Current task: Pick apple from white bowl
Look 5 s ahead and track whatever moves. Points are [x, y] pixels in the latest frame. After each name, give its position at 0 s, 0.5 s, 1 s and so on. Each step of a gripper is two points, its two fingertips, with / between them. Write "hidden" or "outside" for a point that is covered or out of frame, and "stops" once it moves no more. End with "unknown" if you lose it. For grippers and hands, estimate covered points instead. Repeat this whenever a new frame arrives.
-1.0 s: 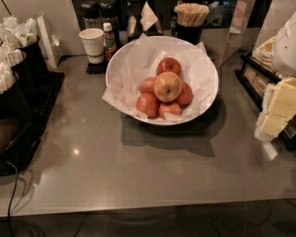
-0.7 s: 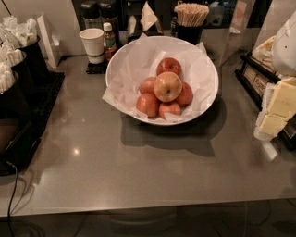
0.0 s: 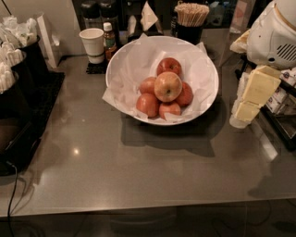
robot gripper: [237, 124]/[233, 48] [224, 118]/[224, 42] [187, 96]/[193, 26] [186, 101]/[195, 30] [165, 98]/[184, 34] [158, 92]/[182, 31] [153, 94]/[180, 40] [145, 97]/[173, 52] [141, 105]/[169, 62] [141, 106]/[169, 64] [141, 106]/[169, 64]

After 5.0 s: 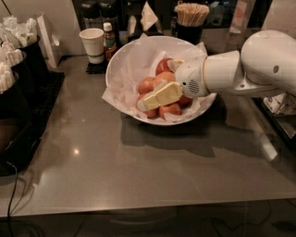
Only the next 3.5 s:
red-yellow apple: [167, 87] [167, 86] [167, 86] [166, 86] [165, 87] [163, 86] [163, 83] [169, 78]
robot gripper: [141, 106]/[169, 64] [143, 107]/[170, 66] [145, 109]/[172, 69] [147, 110]/[171, 72] [147, 100]/[166, 76] [147, 99]/[164, 77] [146, 95]/[164, 74] [152, 95]/[172, 64]

